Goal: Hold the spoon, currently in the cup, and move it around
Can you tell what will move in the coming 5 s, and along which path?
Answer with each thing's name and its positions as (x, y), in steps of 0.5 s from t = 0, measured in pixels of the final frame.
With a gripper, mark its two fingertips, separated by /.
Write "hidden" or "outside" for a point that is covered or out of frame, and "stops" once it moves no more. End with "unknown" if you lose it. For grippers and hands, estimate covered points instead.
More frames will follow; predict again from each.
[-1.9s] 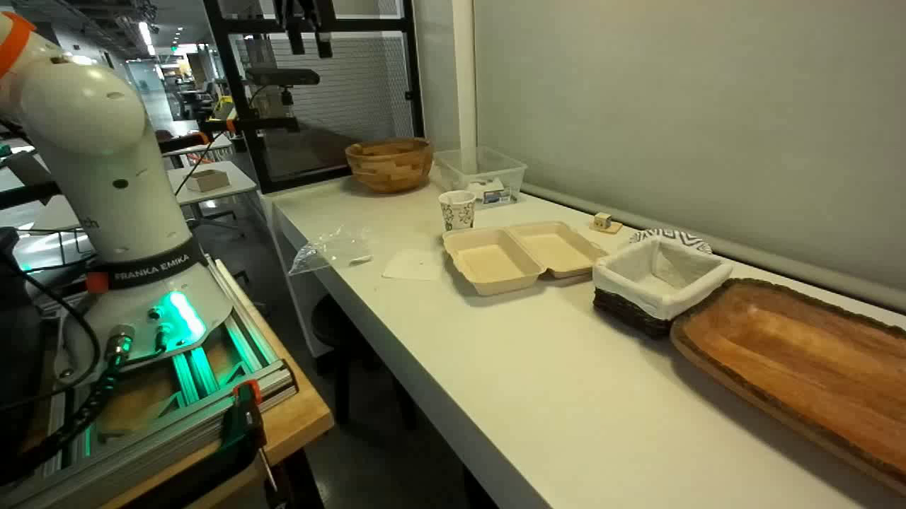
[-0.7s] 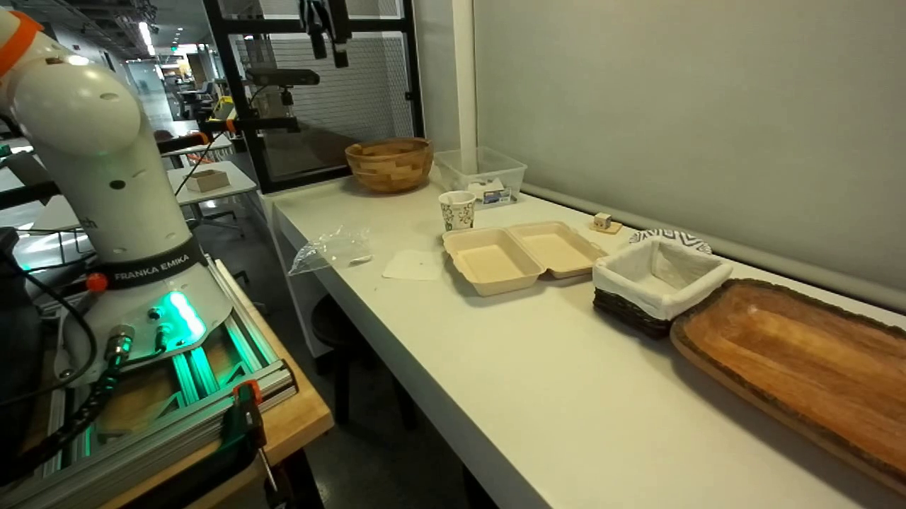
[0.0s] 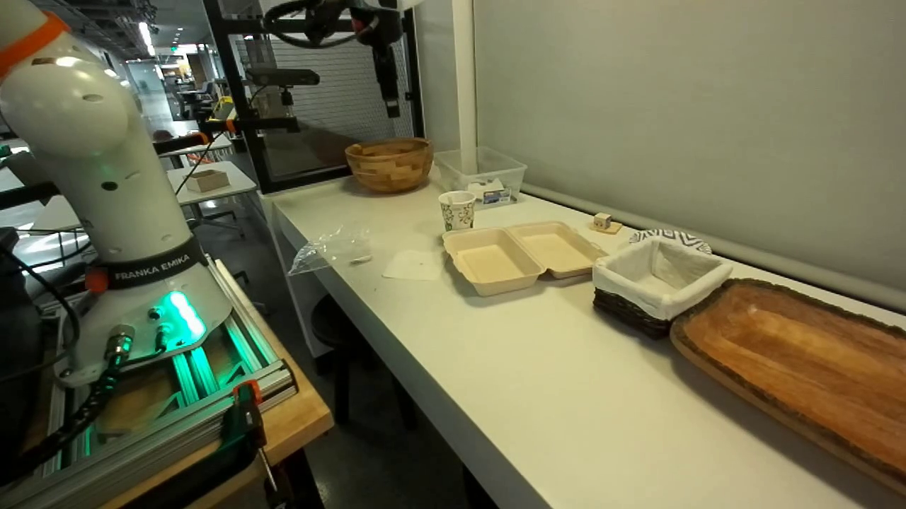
gripper: (395, 117)/(390, 94) (418, 153)/(421, 125) (421, 161)/(425, 133) (427, 172)/(432, 143) (445, 193)/(451, 164) (453, 205)/(457, 186) (457, 205)/(459, 195) (455, 210)/(459, 192) (450, 204)/(454, 187) stops

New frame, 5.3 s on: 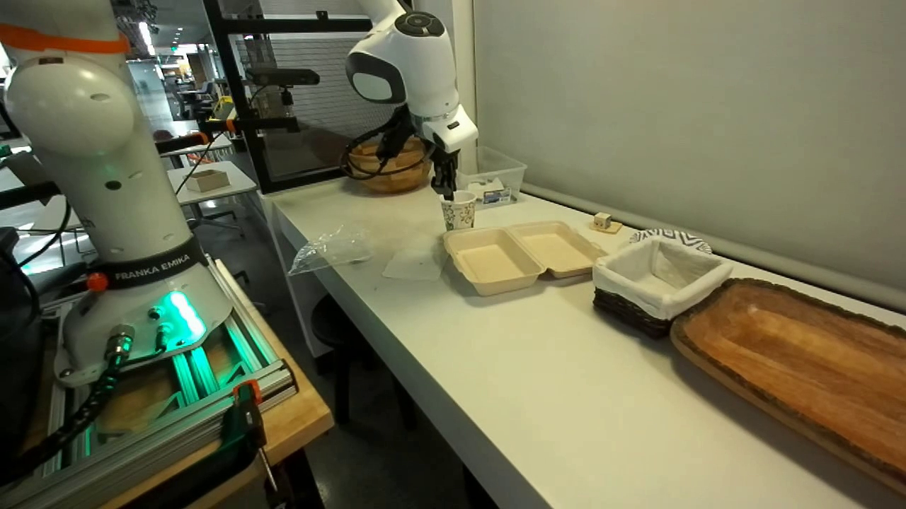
gripper: (448, 200)/(451, 191) (449, 202)/(451, 193) (453, 197)/(453, 196) (450, 196)/(449, 195) (445, 189)/(444, 188) (450, 178)/(449, 178) (450, 178)/(450, 177) (456, 184)/(455, 184) (464, 184)/(463, 183) (457, 184)/(456, 183) (451, 183)/(451, 182)

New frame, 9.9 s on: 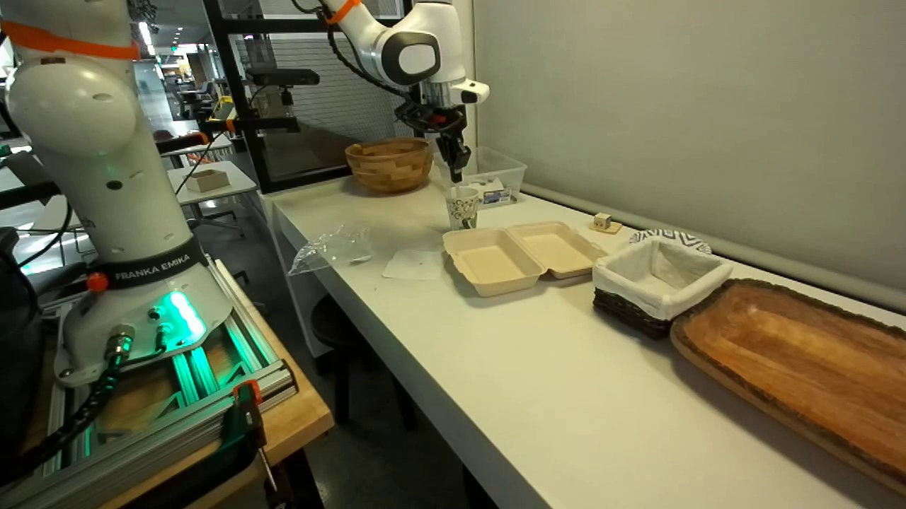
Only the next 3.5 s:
gripper: (457, 181)/(457, 181) (458, 180)/(457, 179) (468, 181)/(467, 180) (470, 182)/(470, 182) (466, 182)/(465, 181) (465, 182)/(465, 181) (467, 186)/(461, 180) (479, 145)/(459, 137)

